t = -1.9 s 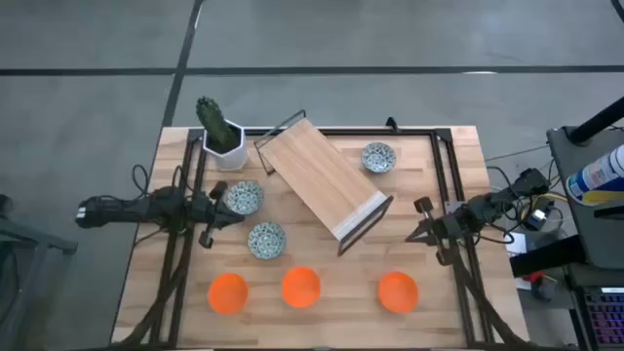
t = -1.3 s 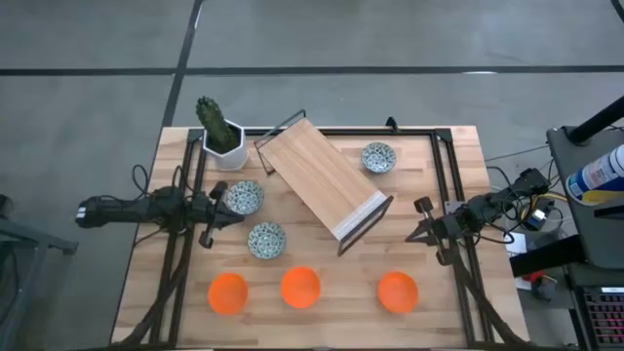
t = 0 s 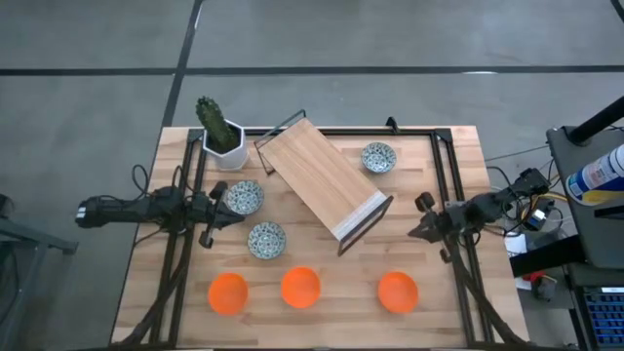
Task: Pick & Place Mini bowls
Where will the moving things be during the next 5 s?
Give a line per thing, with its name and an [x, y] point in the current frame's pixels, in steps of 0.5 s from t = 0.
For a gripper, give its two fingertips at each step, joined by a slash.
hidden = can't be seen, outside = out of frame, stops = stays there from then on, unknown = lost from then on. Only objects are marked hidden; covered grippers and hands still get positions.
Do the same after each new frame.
blue patterned bowl: [378, 158] [378, 158] [378, 158] [378, 158] [378, 158] [378, 158] [378, 158] [379, 158] [377, 138] [374, 129] [360, 154]
robot's right gripper: [409, 234]/[409, 234] [426, 189]/[426, 189] [409, 169]/[418, 158] [402, 149]/[417, 139] [392, 142]/[404, 137] [392, 142]/[404, 139] [386, 151]/[397, 148] [385, 153]/[389, 152] [387, 135]/[387, 135] [383, 120]/[383, 120] [367, 149]/[367, 149]

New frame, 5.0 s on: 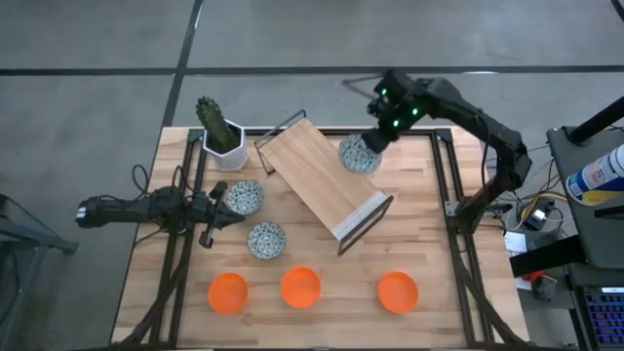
blue patterned bowl: [360, 154] [348, 187] [349, 198] stops
robot's right gripper: [367, 149]/[367, 149] [355, 178]/[356, 178] [356, 189]/[356, 189] [356, 191]/[356, 191] [354, 190]/[357, 187] [357, 186]/[362, 179] [372, 192]/[374, 183] [380, 233]/[381, 223] [395, 258]/[398, 250] [398, 274]/[400, 266] [400, 279]/[402, 272]

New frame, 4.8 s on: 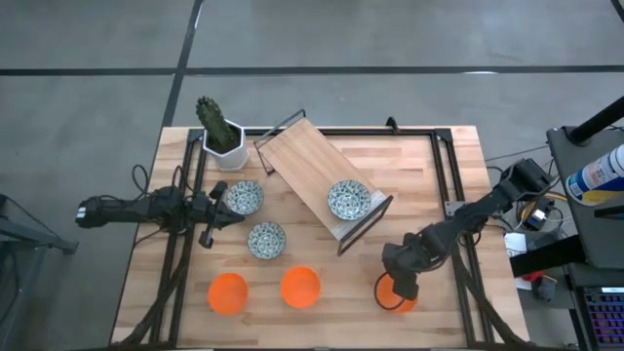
orange bowl: [398, 292] [398, 292] [399, 293] [394, 286] [367, 246] [342, 179] [323, 142] [316, 137] [313, 137] [314, 148] [315, 156]
robot's right gripper: [399, 279]/[401, 272] [401, 280]/[402, 274] [401, 280]/[401, 280] [396, 274]/[396, 274] [367, 233]/[367, 233] [351, 154]/[351, 154] [331, 123]/[331, 123] [312, 113]/[312, 113] [320, 132]/[320, 132] [325, 148]/[325, 148] [326, 152]/[326, 152]

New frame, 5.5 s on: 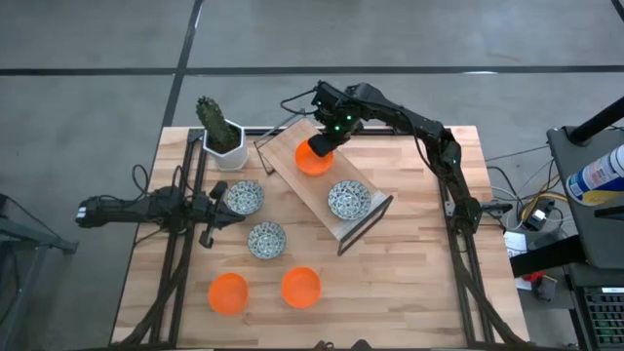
orange bowl: [300, 287] [300, 287] [300, 287] [300, 287] [300, 287] [300, 287] [301, 284] [294, 264] [285, 210] [297, 155] [311, 139]
robot's right gripper: [324, 152]/[328, 149] [319, 151]/[323, 147] [312, 216]/[311, 212] [311, 273]/[308, 265] [322, 299]/[313, 287] [320, 297]/[312, 287] [314, 298]/[314, 298] [300, 295]/[300, 295] [288, 227]/[288, 227] [292, 167]/[292, 167] [311, 161]/[311, 161]

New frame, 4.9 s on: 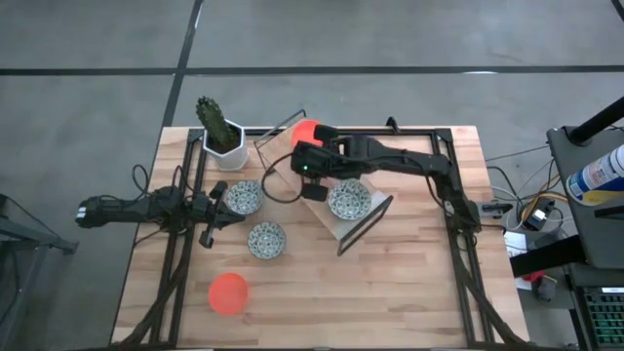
orange bowl: [311, 138] [313, 142] [314, 146] [314, 148] hidden hidden [316, 156] stops
robot's right gripper: [309, 160]/[309, 160] [314, 163]/[314, 163] [317, 165]/[317, 165] [319, 165]/[319, 164] [318, 171]/[317, 164] [311, 157]/[311, 154] [310, 164]/[310, 164] [311, 160]/[311, 160] [313, 167]/[313, 167] [315, 164]/[315, 164] [315, 161]/[315, 161]

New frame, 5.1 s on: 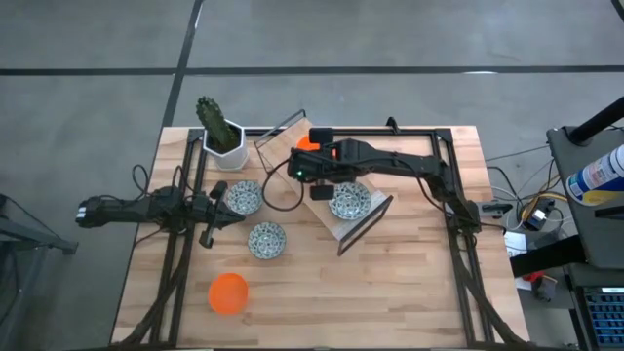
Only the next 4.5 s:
robot's right gripper: [313, 160]/[313, 160] [293, 201]/[293, 201] [283, 263]/[283, 263] [310, 268]/[310, 268] [371, 217]/[371, 217] [389, 215]/[389, 215] [403, 211]/[403, 211] [395, 220]/[395, 220] stops

